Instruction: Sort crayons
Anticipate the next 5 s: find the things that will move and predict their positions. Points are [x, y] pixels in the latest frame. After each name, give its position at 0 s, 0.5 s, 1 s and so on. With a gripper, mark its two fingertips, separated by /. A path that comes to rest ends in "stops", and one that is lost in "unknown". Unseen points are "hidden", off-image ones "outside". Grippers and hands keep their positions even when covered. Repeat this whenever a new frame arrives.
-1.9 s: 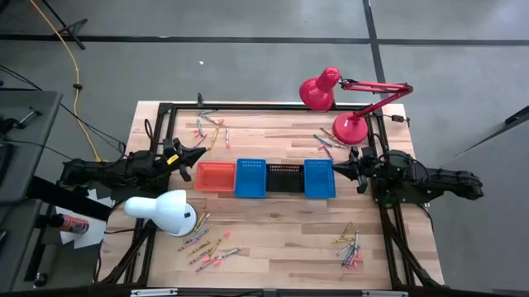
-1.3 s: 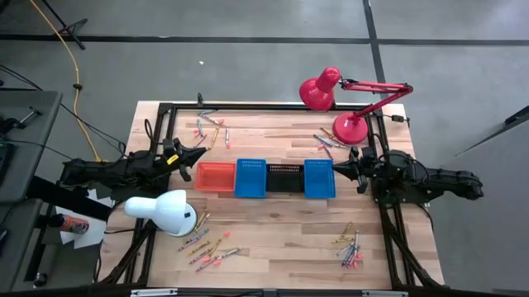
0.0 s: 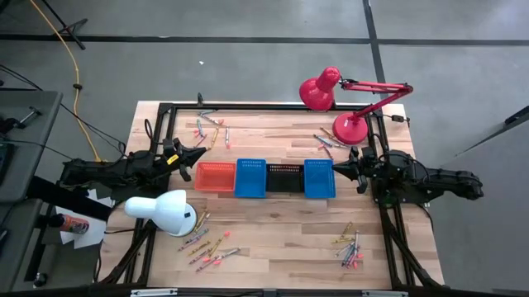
robot's right gripper: [332, 167]/[332, 167] [332, 167]/[332, 167] [332, 167]/[332, 167] [332, 167]/[332, 167] [333, 162]/[333, 162] [345, 134]/[345, 134] [353, 162]/[357, 155] [361, 171]/[361, 163] [362, 174]/[360, 167] [351, 171]/[349, 163] [353, 171]/[352, 167]

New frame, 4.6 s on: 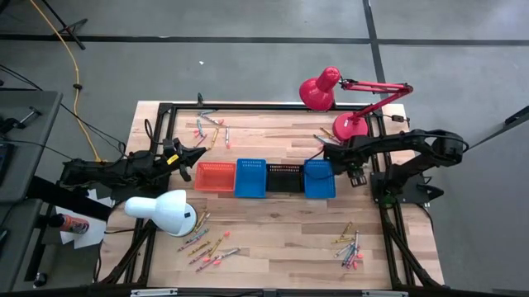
light blue crayon: hidden hidden hidden hidden [314, 163] [315, 166] [316, 169] [312, 172] [287, 172] [262, 172] [246, 175]
robot's left gripper: [206, 150]/[206, 150] [206, 150]/[206, 150] [206, 150]/[206, 150] [206, 150]/[206, 150] [204, 147]/[204, 147] [202, 142]/[202, 142] [223, 141]/[223, 141] [226, 135]/[226, 135] [225, 132]/[225, 132] stops
robot's right gripper: [354, 172]/[352, 164] [353, 169]/[352, 168] [349, 160]/[349, 160] [325, 149]/[325, 149] [315, 156]/[315, 156] [314, 154]/[314, 154] [314, 155]/[314, 155] [308, 166]/[308, 166] [267, 164]/[267, 164] [248, 167]/[249, 166] [246, 170]/[248, 162]

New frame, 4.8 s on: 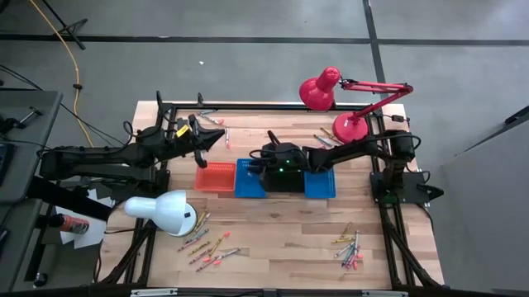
light blue crayon: [209, 120] [209, 120] hidden hidden hidden hidden hidden hidden [243, 136] [243, 149] [245, 152]
robot's left gripper: [225, 131]/[225, 131] [222, 122]/[222, 122] [209, 108]/[215, 108] [207, 122]/[214, 119] [206, 124]/[212, 120] [209, 125]/[210, 124] [211, 123]/[212, 123] [232, 108]/[232, 108] [244, 140]/[244, 140] [244, 150]/[244, 150] [245, 149]/[245, 149]
robot's right gripper: [246, 169]/[248, 164] [274, 157]/[277, 148] [295, 156]/[300, 149] [294, 159]/[299, 152] [294, 159]/[299, 152] [294, 159]/[299, 152] [294, 159]/[299, 152] [286, 152]/[290, 144] [281, 154]/[280, 146] stops

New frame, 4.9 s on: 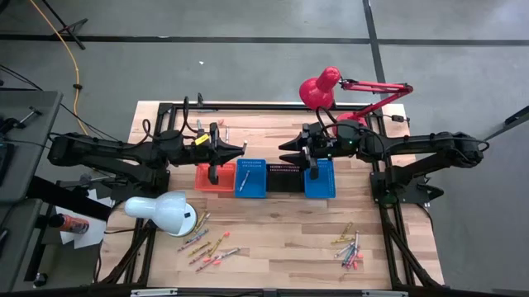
light blue crayon: [244, 149] [248, 162] [252, 175] [255, 183] stops
robot's left gripper: [244, 150]/[244, 150] [253, 157]/[253, 157] [250, 179]/[250, 179] [249, 179]/[251, 180] [246, 138]/[248, 142] [230, 126]/[231, 130] [230, 124]/[231, 129] [236, 113]/[239, 116] [243, 128]/[244, 131] [235, 124]/[237, 128] [235, 125]/[237, 129]
robot's right gripper: [281, 157]/[280, 148] [298, 147]/[299, 139] [296, 150]/[297, 142] [296, 152]/[298, 144] [296, 151]/[298, 143] [295, 149]/[297, 140] [295, 149]/[297, 140] [295, 149]/[297, 141] [296, 153]/[297, 145] [338, 215]/[345, 211] [354, 237]/[364, 235]

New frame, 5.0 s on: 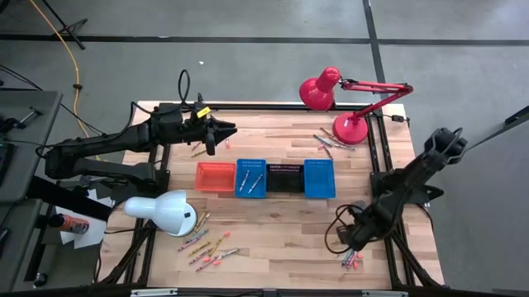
light blue crayon: hidden hidden hidden hidden hidden hidden [277, 162] [270, 160] [258, 166] [249, 171] [251, 171]
robot's left gripper: [235, 125]/[237, 129] [236, 127]/[237, 131] [236, 126]/[237, 130] [236, 126]/[237, 130] [236, 126]/[237, 130] [236, 126]/[237, 130] [236, 139]/[235, 144] [234, 138]/[234, 144] [234, 138]/[234, 144] [234, 138]/[234, 144] [234, 133]/[234, 139]
robot's right gripper: [354, 237]/[364, 235] [349, 238]/[358, 237] [355, 232]/[364, 231] [361, 230]/[363, 230] [363, 220]/[363, 220] [320, 183]/[320, 183] [275, 155]/[275, 155] [273, 156]/[273, 156] [250, 171]/[250, 170] [248, 167]/[249, 164] [286, 154]/[289, 146]

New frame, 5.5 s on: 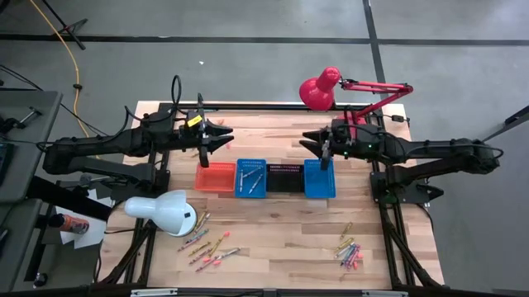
light blue crayon: [227, 136] [227, 136] [227, 136] [227, 136] [227, 136] [227, 136] [226, 135] hidden [246, 142] [245, 171] [245, 192]
robot's left gripper: [233, 131]/[234, 136] [233, 131]/[234, 136] [239, 122]/[243, 124] [225, 133]/[230, 134] [220, 133]/[225, 133] [225, 134]/[230, 134] [225, 135]/[226, 135] [227, 124]/[227, 124] [245, 134]/[245, 134] [244, 142]/[244, 142] [244, 144]/[244, 144]

